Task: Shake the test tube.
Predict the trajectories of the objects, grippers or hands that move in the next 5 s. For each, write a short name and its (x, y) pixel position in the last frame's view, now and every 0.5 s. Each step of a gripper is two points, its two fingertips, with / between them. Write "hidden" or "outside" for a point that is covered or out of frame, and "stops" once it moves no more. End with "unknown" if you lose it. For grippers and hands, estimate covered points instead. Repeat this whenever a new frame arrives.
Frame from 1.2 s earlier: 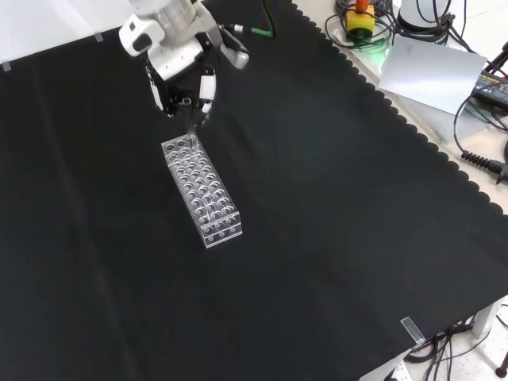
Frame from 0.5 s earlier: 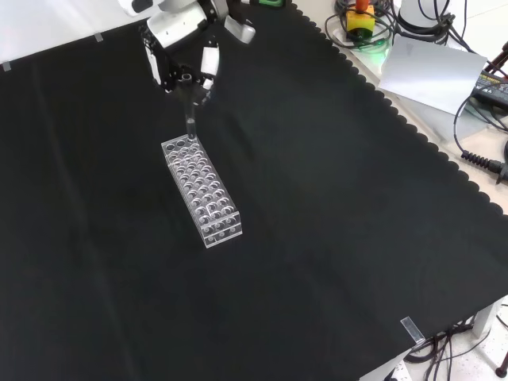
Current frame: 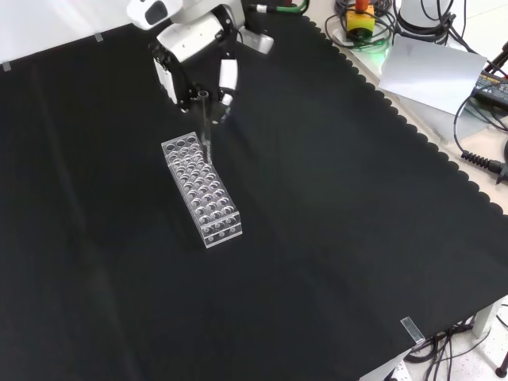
clear glass test tube: (206, 129) (206, 122) (184, 77) (174, 57) (187, 80) (206, 117) (199, 102) (183, 70) (177, 61) (188, 91) (200, 115)
black and white robot gripper: (199, 115)/(211, 117) (200, 109)/(212, 110) (178, 64)/(190, 65) (168, 45)/(180, 46) (180, 67)/(192, 69) (200, 103)/(212, 105) (192, 89)/(204, 91) (175, 58)/(187, 60) (170, 50)/(182, 51) (181, 79)/(193, 81) (193, 102)/(205, 104)

